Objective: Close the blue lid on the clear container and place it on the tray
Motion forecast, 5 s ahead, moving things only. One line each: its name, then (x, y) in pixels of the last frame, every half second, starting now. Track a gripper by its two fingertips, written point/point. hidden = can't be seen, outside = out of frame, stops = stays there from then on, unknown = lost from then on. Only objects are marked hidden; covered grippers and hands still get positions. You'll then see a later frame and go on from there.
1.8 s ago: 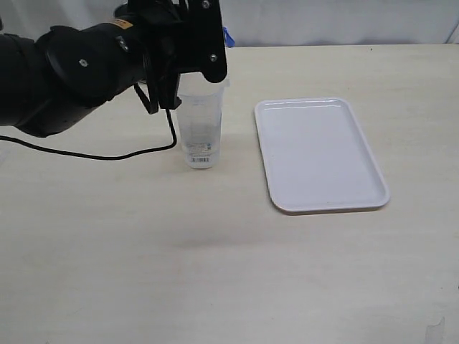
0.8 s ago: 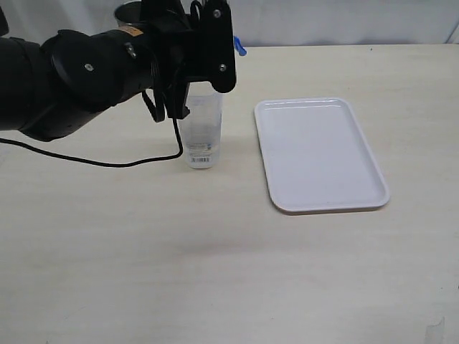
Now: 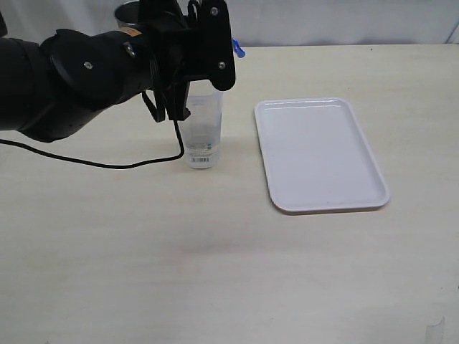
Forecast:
blue lid: (204, 47) (204, 52) (204, 57) (204, 62) (206, 66) (206, 69) (204, 69) (200, 70) stops
robot's left gripper: (202, 30)/(202, 32) (201, 26)/(201, 28) (202, 38)/(202, 40) (203, 62)/(203, 65) (210, 74)/(210, 76) (206, 82)/(206, 84) (204, 82)/(204, 84) (198, 85)/(198, 87) (198, 85)/(198, 88) stops

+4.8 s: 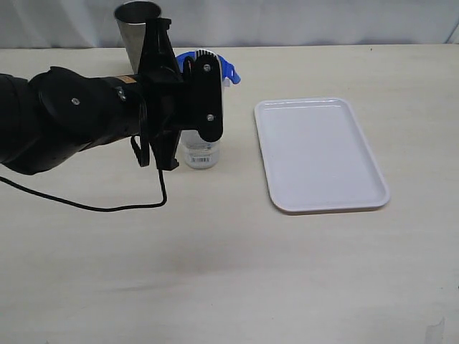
robot's left gripper: (199, 89)/(199, 91) (194, 80)/(194, 83) (196, 84)/(196, 86) (196, 84)/(196, 86) (197, 81)/(197, 83) (202, 89)/(202, 91) stops

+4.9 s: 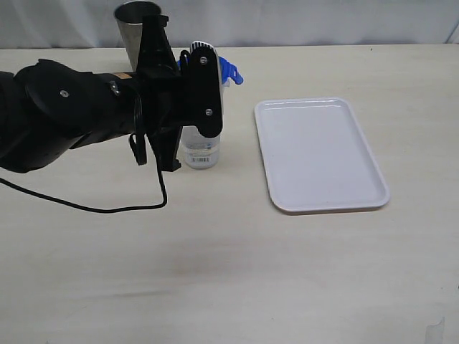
robot's left gripper: (201, 88)/(201, 91) (201, 88)/(201, 91) (200, 87)/(200, 89) (198, 85)/(198, 87) (195, 79)/(195, 81) (193, 95)/(193, 97) (193, 96)/(193, 98) (194, 89)/(193, 108) (189, 73)/(189, 121) (161, 65)/(172, 112) (115, 52)/(137, 97)

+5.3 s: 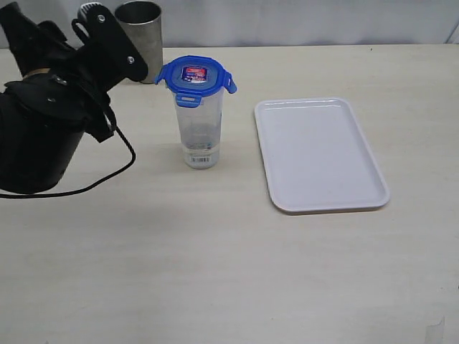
robot's left gripper: (52, 40)/(84, 82) (38, 82)/(38, 82) (111, 74)/(111, 74) (107, 63)/(107, 63) (130, 46)/(130, 46) (139, 56)/(139, 56) (141, 53)/(141, 53) (156, 58)/(156, 58) (157, 62)/(157, 62) (160, 61)/(160, 61) (162, 57)/(162, 57)
robot's right gripper: outside outside outside outside outside outside outside outside (278, 62)/(280, 61) (252, 106)/(252, 104) (248, 109)/(249, 107)

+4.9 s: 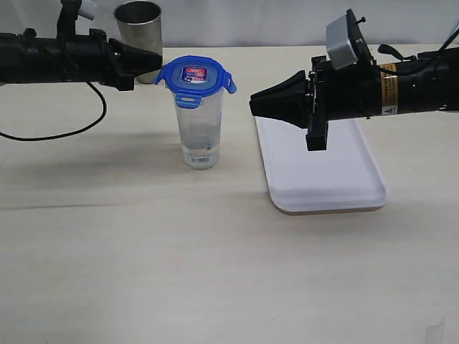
robot's left gripper: (162, 59)/(162, 59) (167, 55)/(167, 55) (168, 65)/(168, 65) (168, 71)/(168, 71) (168, 73)/(168, 73) (160, 74)/(160, 74) (150, 74)/(150, 74) (34, 68)/(34, 68) outside (25, 37)/(25, 37) (89, 90)/(89, 90)

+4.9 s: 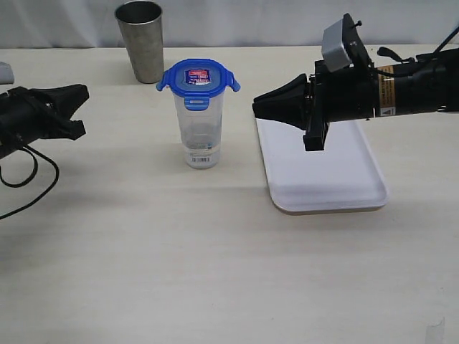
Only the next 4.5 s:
robot's left gripper: (86, 89)/(86, 89) (78, 82)/(115, 104) (117, 104)/(153, 134) (166, 119)/(192, 157) (199, 100)/(225, 143) (200, 96)/(227, 138) (202, 92)/(229, 134) (203, 90)/(230, 133) (204, 93)/(231, 136) (207, 101)/(227, 129)

